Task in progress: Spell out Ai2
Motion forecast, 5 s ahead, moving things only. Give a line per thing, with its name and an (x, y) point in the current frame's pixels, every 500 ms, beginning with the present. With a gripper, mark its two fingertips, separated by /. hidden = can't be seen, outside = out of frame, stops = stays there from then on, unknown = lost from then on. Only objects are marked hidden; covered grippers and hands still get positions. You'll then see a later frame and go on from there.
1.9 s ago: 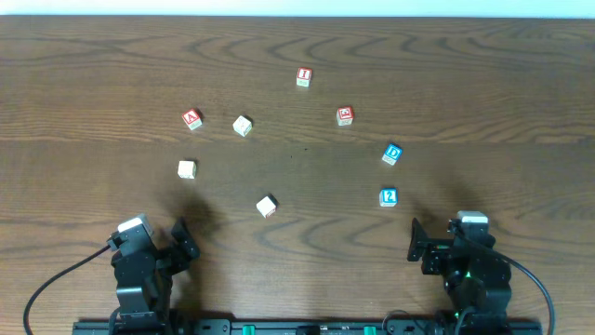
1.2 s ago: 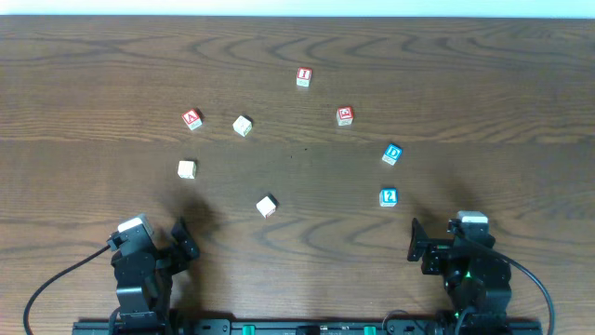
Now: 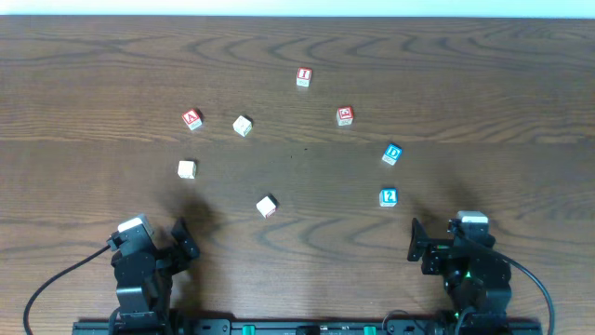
robot's right gripper: (415, 220)/(462, 221) (415, 220)/(462, 221) (416, 207)/(464, 206) (408, 178)/(458, 167) (398, 125)/(443, 117) (360, 57)/(404, 45) (302, 7)/outside (278, 9)/outside (277, 45)/(311, 32) (274, 61)/(306, 52) (282, 77)/(316, 70)

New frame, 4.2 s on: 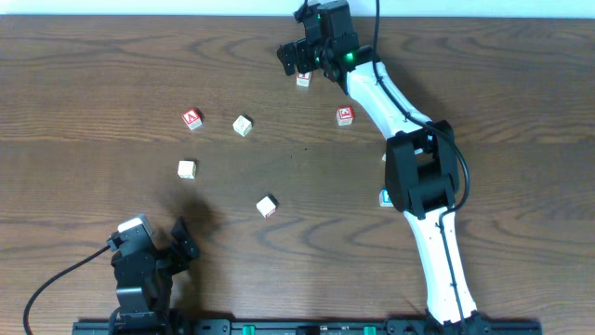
red letter I block: (304, 77) hidden hidden hidden hidden hidden hidden hidden hidden hidden (322, 93)
robot's right gripper: (279, 54)/(313, 42) (275, 68)/(307, 59) (286, 76)/(318, 71) (288, 80)/(310, 77) (293, 81)/(311, 78) (298, 81)/(314, 78) (298, 77)/(317, 74) (303, 74)/(312, 73) (303, 75)/(312, 74) (309, 79)/(318, 77) (321, 90)/(331, 89)

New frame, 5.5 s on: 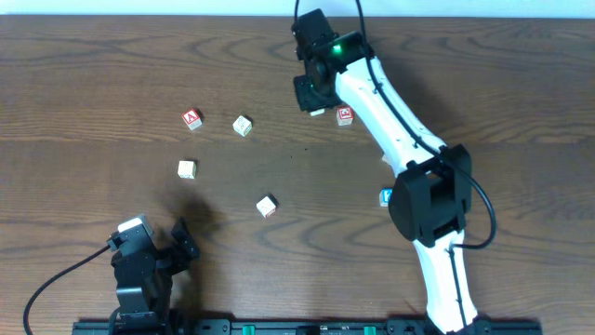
robot's right gripper: (310, 102)/(320, 100) (309, 96)/(320, 94) (300, 124)/(310, 122) (297, 145)/(308, 144) (300, 144)/(310, 144) (300, 147)/(310, 147) (305, 146)/(314, 146) (303, 146)/(313, 147) (302, 146)/(313, 147) stops

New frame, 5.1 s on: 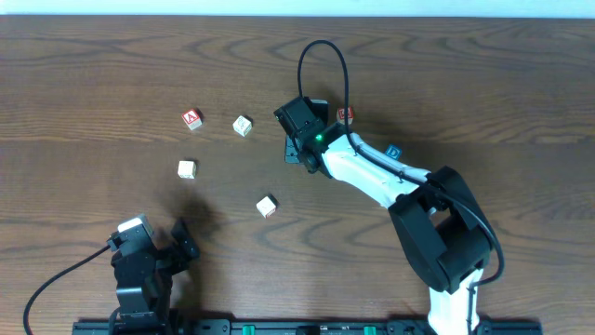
robot's right gripper: (299, 147)/(313, 148) (297, 146)/(317, 148) (287, 132)/(329, 133) (302, 122)/(347, 121) (321, 125)/(372, 121) (343, 145)/(396, 140) (354, 183)/(401, 180) (369, 196)/(408, 200) (368, 200)/(402, 204) (377, 197)/(406, 201) (378, 198)/(397, 199)

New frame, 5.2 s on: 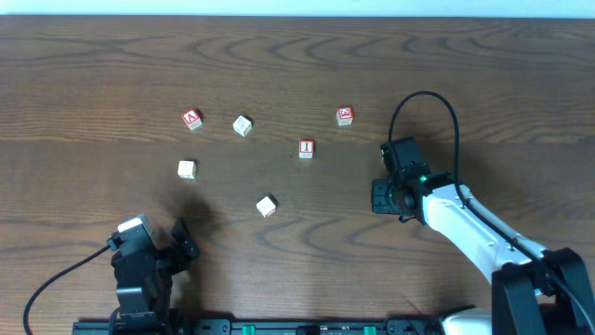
robot's right gripper: (379, 198)/(396, 199) (381, 199)/(393, 199) (378, 195)/(388, 196) (351, 159)/(361, 159) (318, 145)/(328, 144) (321, 144)/(330, 143) (323, 142)/(333, 142) (321, 143)/(330, 143) (318, 147)/(328, 147) stops

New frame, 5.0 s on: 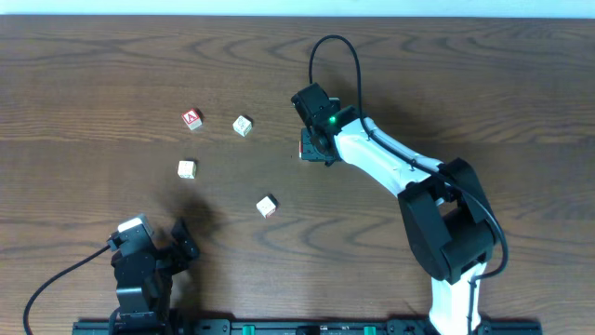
robot's right gripper: (317, 150)/(327, 150) (315, 150)/(329, 150) (317, 145)/(333, 146) (315, 141)/(331, 142) (320, 133)/(335, 135) (327, 126)/(338, 127) (342, 135)/(342, 135) (339, 141)/(339, 141) (335, 146)/(335, 146) (333, 149)/(333, 149) (330, 149)/(330, 149)

